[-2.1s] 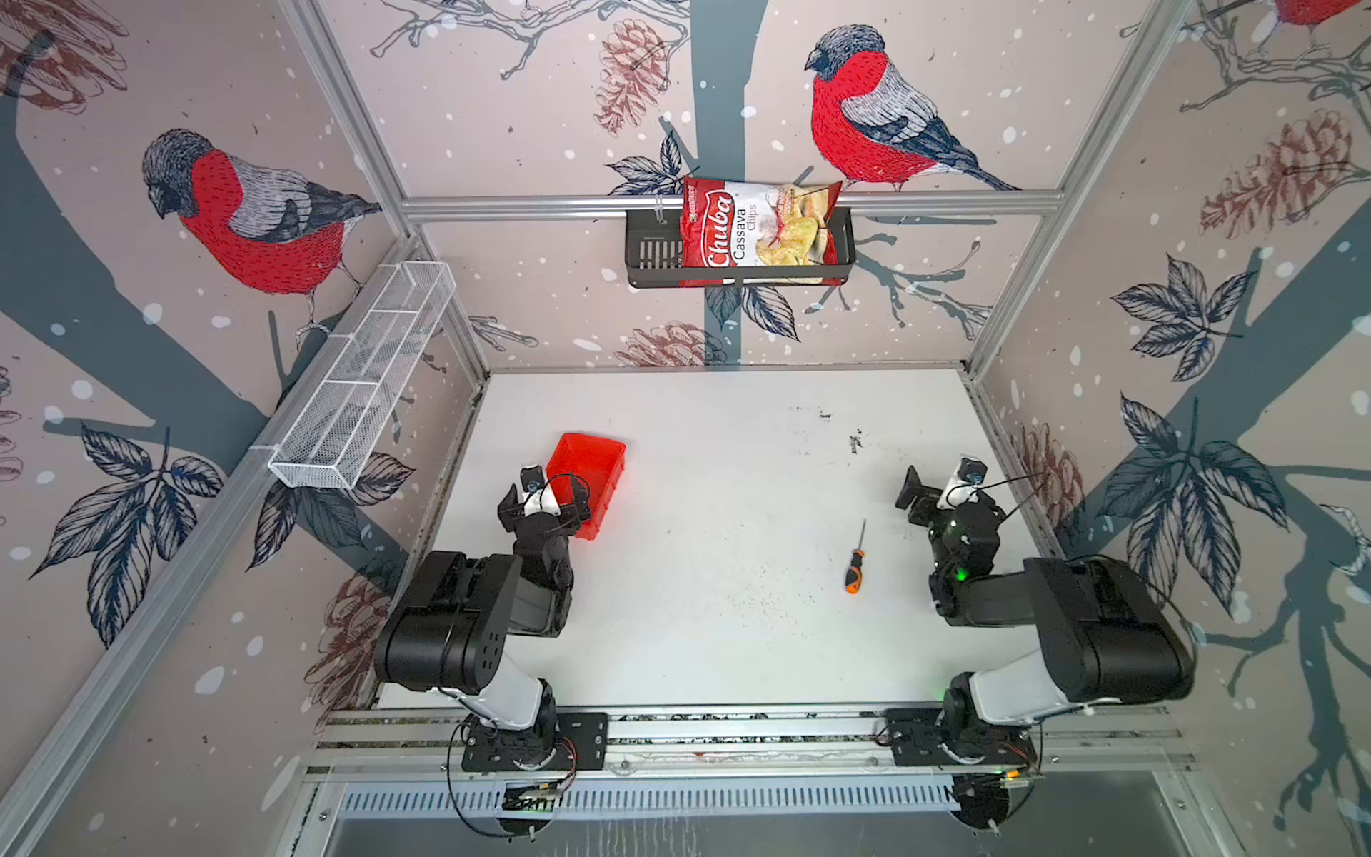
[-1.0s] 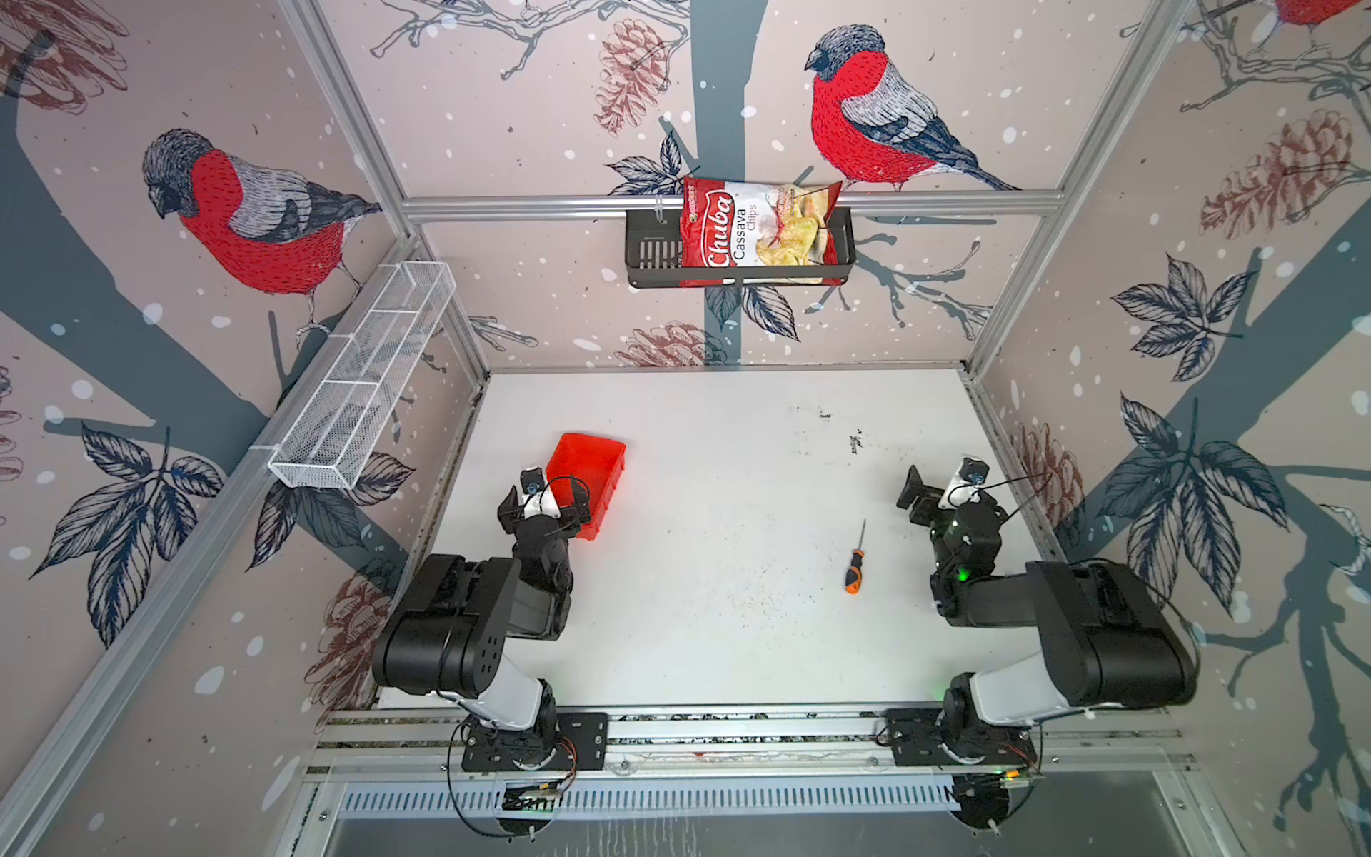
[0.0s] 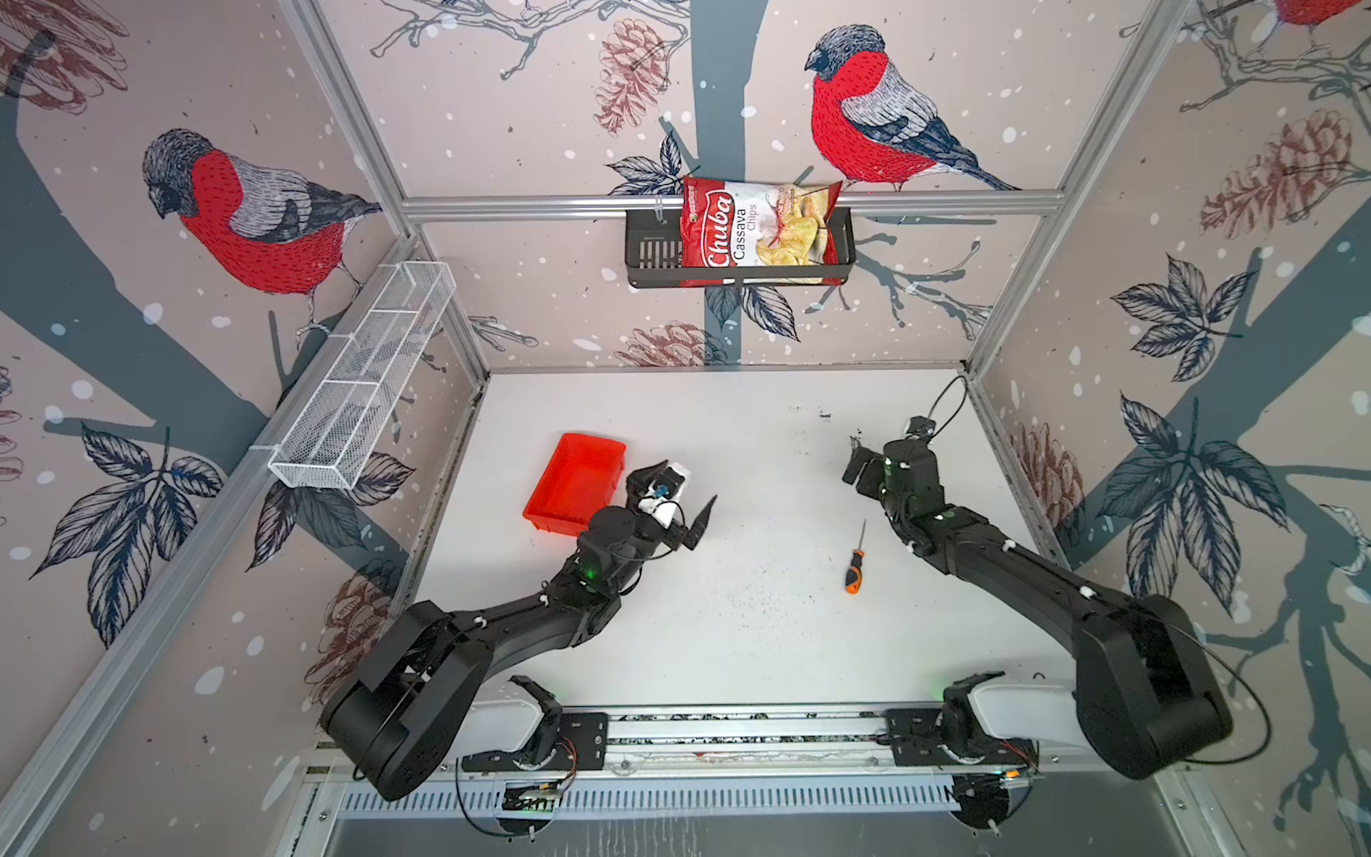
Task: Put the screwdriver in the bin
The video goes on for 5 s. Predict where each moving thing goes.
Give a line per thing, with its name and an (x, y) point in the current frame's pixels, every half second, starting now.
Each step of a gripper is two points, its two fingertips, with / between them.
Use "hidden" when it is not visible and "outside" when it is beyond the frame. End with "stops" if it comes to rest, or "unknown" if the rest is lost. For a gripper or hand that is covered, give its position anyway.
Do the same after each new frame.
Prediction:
orange and black screwdriver: (857, 561) (857, 561) (857, 561) (855, 560) (853, 543) (850, 503) (832, 457) (809, 442) (795, 443) (793, 443) (756, 437)
left gripper: (666, 461)/(716, 497) (720, 497)/(755, 545) (731, 504)/(764, 557) (733, 505)/(765, 557) (732, 499)/(767, 549) (736, 488)/(775, 533) (764, 473)/(796, 509) (787, 456)/(809, 484) (794, 455)/(808, 472) (793, 452)/(803, 467) (758, 443)/(771, 456)
right gripper: (853, 446)/(895, 448) (845, 516)/(882, 520) (844, 533)/(876, 537) (847, 536)/(868, 540) (850, 524)/(863, 526) (847, 483)/(859, 485) (836, 423)/(845, 426) (811, 410)/(819, 406) (796, 417)/(802, 410) (791, 418)/(799, 409) (786, 422)/(816, 401)

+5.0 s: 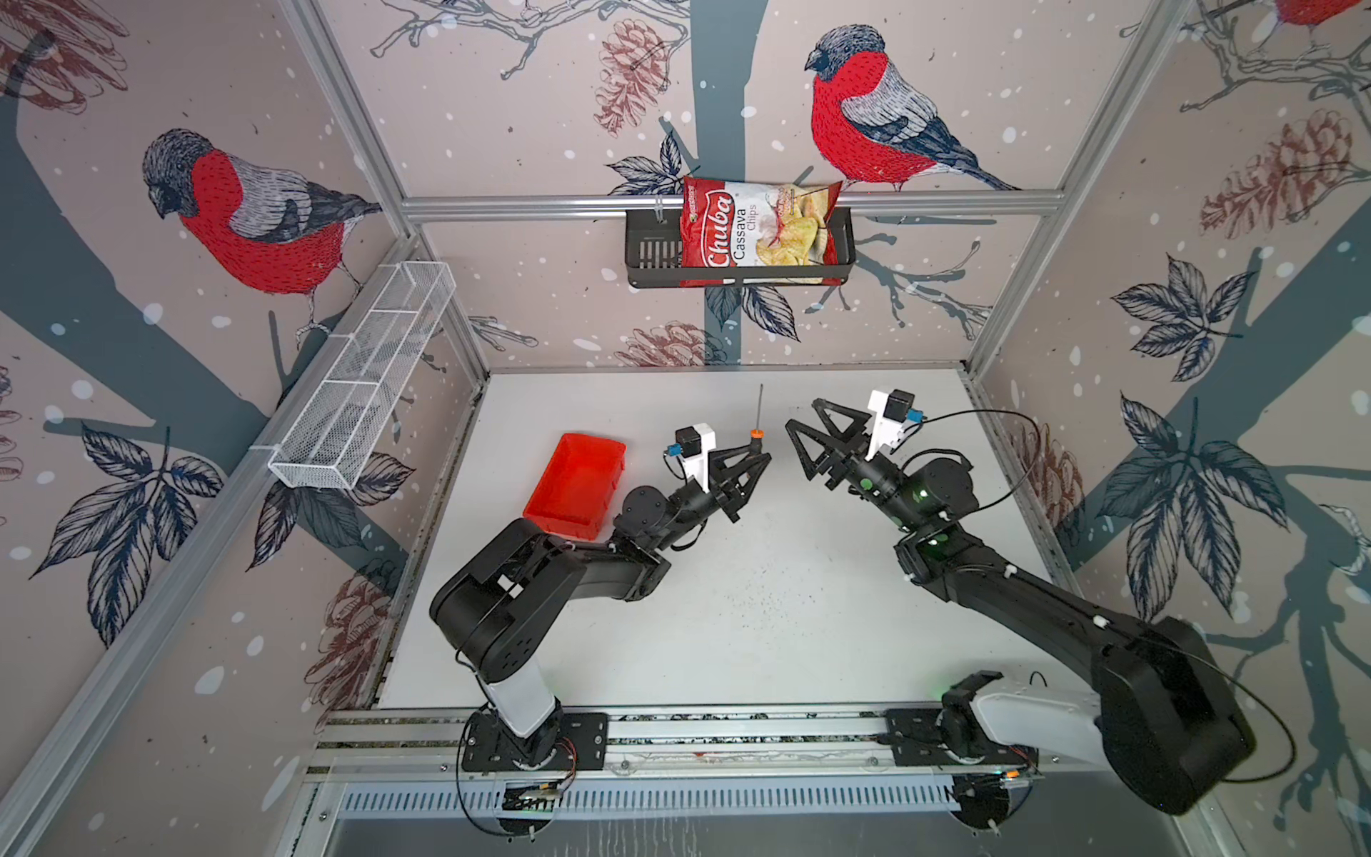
orange and black screwdriver: (756, 437) (677, 416) (611, 422) hidden hidden hidden hidden hidden hidden hidden hidden
left gripper: (758, 443)/(771, 456) (671, 426)/(690, 428) (606, 435)/(621, 435) (586, 464)/(601, 464) (580, 486)/(596, 488) (578, 492)/(598, 496) (574, 486)/(601, 491) (562, 465)/(606, 468) (530, 475)/(594, 472) (507, 492)/(578, 486) (499, 494)/(569, 488)
right gripper: (786, 422)/(816, 401) (743, 443)/(775, 414) (683, 480)/(720, 433) (667, 502)/(705, 453) (668, 503)/(704, 456) (666, 501)/(701, 456) (668, 500)/(702, 455) (697, 477)/(737, 438) (791, 453)/(839, 435) (878, 458)/(929, 457) (925, 475)/(978, 477)

